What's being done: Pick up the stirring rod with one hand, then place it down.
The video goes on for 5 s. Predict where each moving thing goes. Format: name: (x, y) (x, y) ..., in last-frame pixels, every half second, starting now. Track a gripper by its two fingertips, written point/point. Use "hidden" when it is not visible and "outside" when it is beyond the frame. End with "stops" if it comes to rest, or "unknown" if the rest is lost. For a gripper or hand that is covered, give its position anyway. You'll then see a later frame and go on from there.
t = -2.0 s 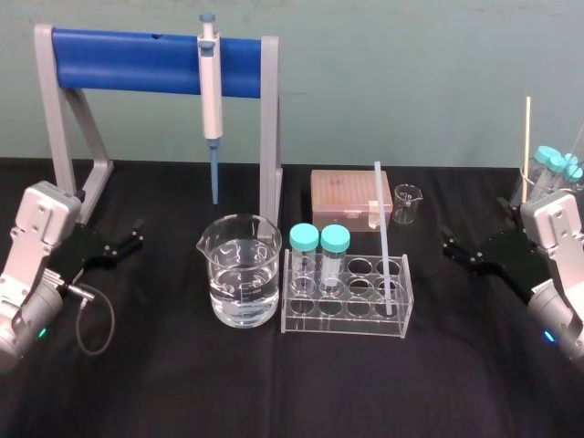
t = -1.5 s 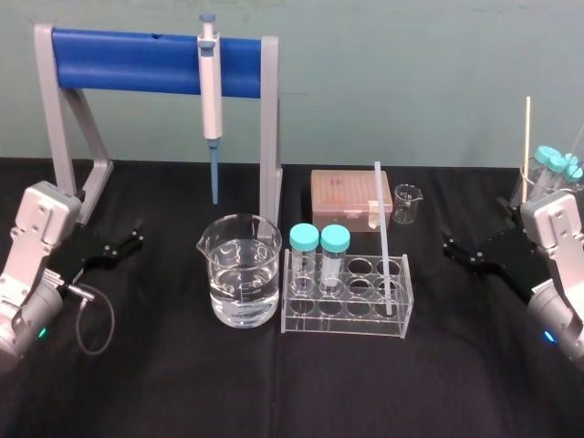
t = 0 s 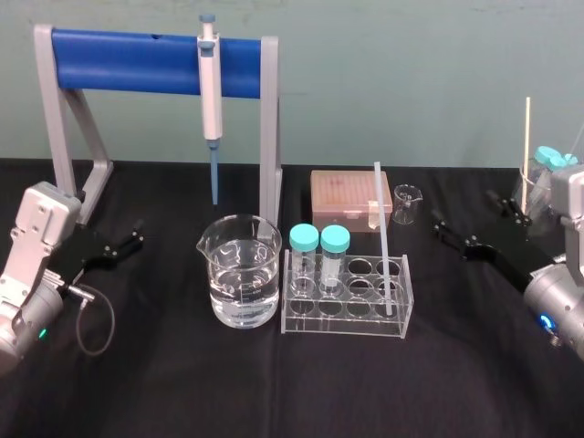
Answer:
translucent white stirring rod: (383, 238) (383, 238) (383, 238) (383, 238) (383, 238) (383, 238) (387, 238) (388, 237) (389, 223) (391, 200) (398, 178)
robot's right gripper: (431, 211)/(480, 195) (381, 202)/(425, 187) (357, 198)/(400, 183) (346, 197)/(390, 183) (348, 195)/(392, 182) (354, 193)/(385, 183) (366, 190)/(376, 187) (370, 190)/(374, 189) (365, 182)/(370, 181) (366, 162)/(371, 160) (388, 106)/(394, 103)

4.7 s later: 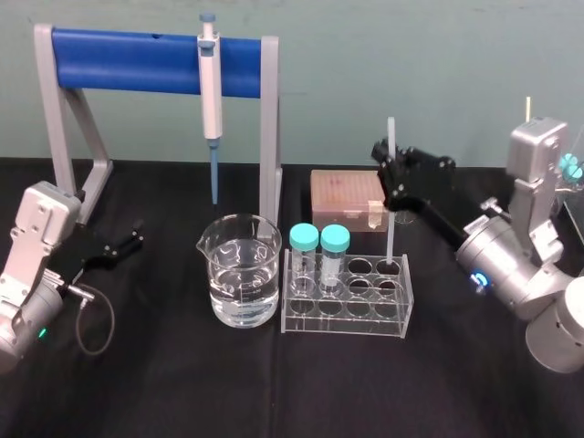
translucent white stirring rod: (391, 191) (403, 170) (415, 149) (417, 146) (418, 147) (420, 147) (421, 149) (421, 152) (421, 155) (419, 172) (409, 186)
robot's right gripper: (374, 141)/(379, 138) (396, 94)/(401, 92) (402, 94)/(408, 91) (402, 96)/(408, 94) (404, 97)/(409, 94) (406, 98)/(411, 95) (406, 98)/(412, 96) (406, 102)/(411, 99) (406, 104)/(411, 102) (405, 126)/(410, 123) (392, 139)/(397, 137)

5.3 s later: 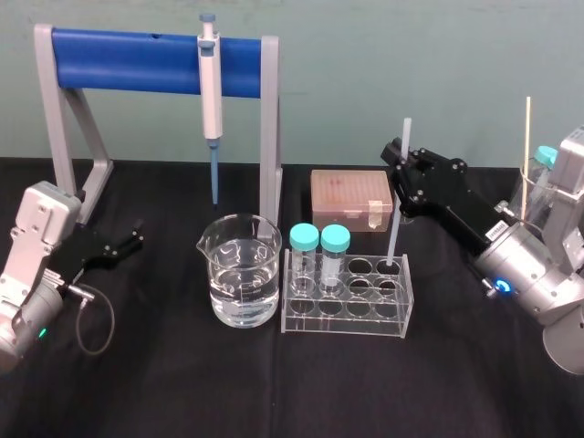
translucent white stirring rod: (400, 192) (385, 199) (383, 211) (382, 221) (381, 230) (382, 234) (377, 237) stops
robot's right gripper: (382, 146)/(386, 143) (366, 156)/(370, 153) (364, 169)/(368, 166) (360, 181)/(364, 178) (359, 189)/(363, 186) (358, 194)/(363, 191) (357, 194)/(363, 190) (344, 198)/(369, 182) (338, 203)/(378, 177) (409, 148)/(459, 132) (443, 179)/(494, 170)

